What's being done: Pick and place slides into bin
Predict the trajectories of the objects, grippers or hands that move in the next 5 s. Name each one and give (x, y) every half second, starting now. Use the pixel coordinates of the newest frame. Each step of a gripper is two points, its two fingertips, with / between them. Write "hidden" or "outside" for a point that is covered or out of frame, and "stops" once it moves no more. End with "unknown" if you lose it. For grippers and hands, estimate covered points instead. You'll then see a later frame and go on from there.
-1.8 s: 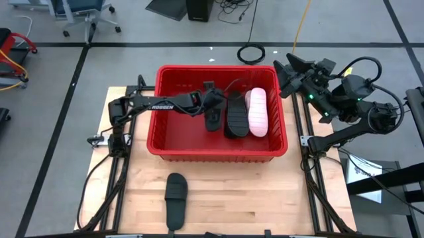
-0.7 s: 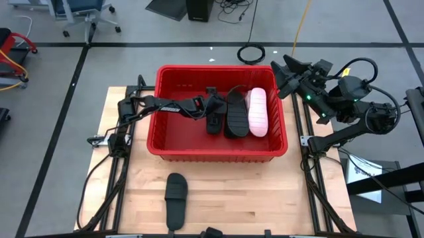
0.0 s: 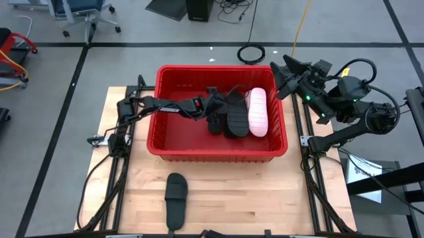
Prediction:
black slide sandal: (176, 201) (176, 201) (176, 201) (176, 201) (176, 201) (176, 201) (176, 201) (175, 199) (175, 196) (175, 195) (176, 190)
robot's left gripper: (220, 98)/(221, 105) (217, 95)/(218, 103) (215, 91)/(218, 100) (203, 104)/(206, 115) (182, 154)/(181, 164) (159, 189)/(157, 198) (167, 203)/(165, 210) (175, 191)/(174, 198) (174, 192)/(173, 199) (177, 185)/(175, 192) (180, 175)/(179, 182)
robot's right gripper: (273, 62)/(284, 56) (273, 62)/(284, 56) (269, 64)/(281, 57) (258, 68)/(269, 61) (239, 79)/(237, 74) (218, 107)/(212, 101) (218, 101)/(212, 97) (221, 114)/(211, 107) (221, 133)/(210, 124) (220, 142)/(209, 133) (226, 159)/(213, 147)

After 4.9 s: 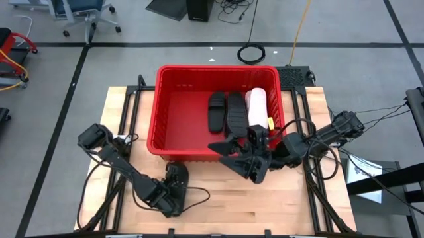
black slide sandal: (176, 189) (174, 194) (172, 200) (174, 195) (179, 183) (191, 171) (204, 163) stops
robot's left gripper: (179, 177)/(178, 183) (180, 180)/(180, 180) (179, 188)/(179, 188) (177, 169)/(177, 169) (174, 145)/(174, 145) (199, 164)/(199, 165) (213, 153)/(213, 153) (214, 160)/(214, 160) (213, 159)/(213, 159) (219, 155)/(219, 155) (220, 156)/(220, 156)
robot's right gripper: (225, 155)/(212, 144) (224, 165)/(213, 152) (220, 169)/(212, 150) (247, 189)/(234, 160) (233, 181)/(231, 155) (226, 180)/(224, 155) (222, 185)/(220, 161) (216, 180)/(215, 161) (215, 178)/(214, 160) (212, 173)/(213, 157) (212, 164)/(212, 158)

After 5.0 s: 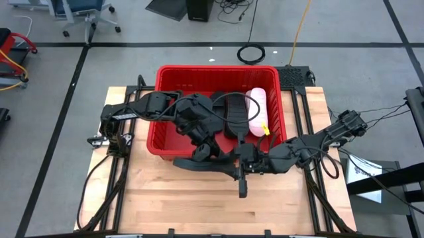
black slide sandal: (201, 163) (201, 161) (205, 155) (208, 149) (203, 150) (197, 149) (196, 130) (201, 126) (196, 101) (205, 102) (214, 103)
robot's left gripper: (220, 156)/(220, 156) (219, 156)/(219, 157) (221, 145)/(221, 145) (222, 143)/(222, 143) (217, 146)/(217, 146) (199, 138)/(198, 145) (174, 95)/(175, 108) (150, 87)/(152, 100) (145, 78)/(148, 92) (142, 65)/(147, 79) (141, 60)/(147, 73)
robot's right gripper: (212, 164)/(212, 158) (211, 166)/(211, 162) (211, 173)/(212, 152) (211, 157)/(215, 142) (207, 154)/(207, 149) (205, 157)/(205, 152) (212, 145)/(210, 142) (211, 119)/(210, 117) (202, 94)/(202, 94) (206, 81)/(207, 82) (217, 98)/(217, 99)

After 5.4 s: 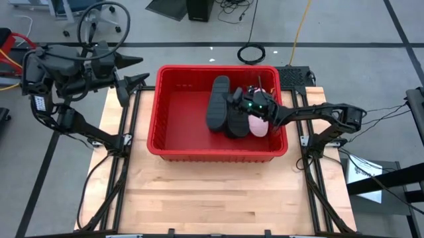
black slide sandal: (218, 103) (219, 103) (219, 105) (220, 106) (215, 107) (203, 108) stops
robot's left gripper: (143, 60)/(149, 74) (143, 61)/(149, 76) (144, 62)/(149, 76) (144, 63)/(150, 77) (144, 63)/(150, 78) (145, 65)/(150, 79) (157, 84)/(160, 98) (186, 102)/(187, 114) (188, 112)/(191, 122) (197, 114)/(200, 123) (196, 111)/(200, 119)
robot's right gripper: (222, 95)/(222, 96) (222, 91)/(223, 92) (222, 95)/(223, 97) (221, 97)/(223, 99) (221, 99)/(225, 103) (216, 90)/(218, 94) (215, 85)/(216, 87) (219, 81)/(217, 81) (231, 77)/(225, 76) stops

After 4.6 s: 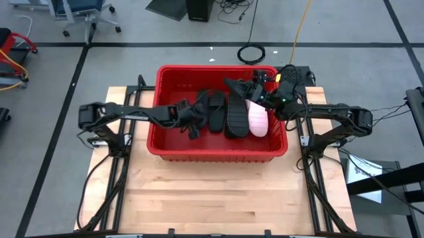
black slide sandal: (199, 108) (200, 108) (201, 108) (205, 103) (211, 97) (211, 98) (210, 99) (212, 106) (215, 112) (221, 113) (222, 114)
robot's left gripper: (196, 113)/(199, 123) (195, 111)/(199, 119) (197, 114)/(197, 115) (198, 112)/(198, 112) (200, 91)/(200, 91) (204, 92)/(204, 92) (204, 94)/(204, 94) (207, 103)/(207, 103) (215, 109)/(215, 109) (222, 113)/(222, 113) (224, 120)/(224, 120)
robot's right gripper: (230, 79)/(226, 78) (230, 79)/(225, 78) (228, 80)/(224, 80) (225, 83)/(222, 83) (225, 86)/(221, 86) (233, 83)/(226, 83) (236, 79)/(229, 79) (240, 73)/(233, 73) (241, 78)/(232, 78) (246, 75)/(236, 75) (246, 75)/(236, 75)

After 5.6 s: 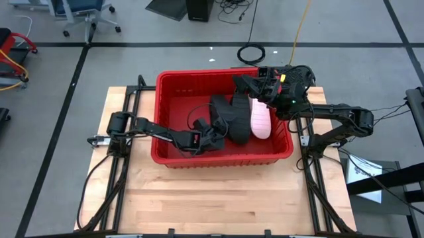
robot's left gripper: (221, 120)/(221, 120) (221, 123)/(223, 122) (221, 132)/(228, 129) (202, 123)/(211, 121) (196, 108)/(205, 114) (183, 104)/(186, 115) (164, 102)/(163, 118) (164, 103)/(162, 116) (132, 94)/(128, 110) (134, 109)/(130, 123) (147, 122)/(143, 134)
robot's right gripper: (245, 75)/(236, 75) (245, 75)/(236, 75) (245, 76)/(236, 76) (244, 78)/(235, 78) (245, 78)/(236, 77) (261, 79)/(252, 73) (284, 81)/(275, 72) (258, 90)/(252, 83) (331, 97)/(319, 84) (345, 118)/(336, 105) (330, 123)/(322, 113)

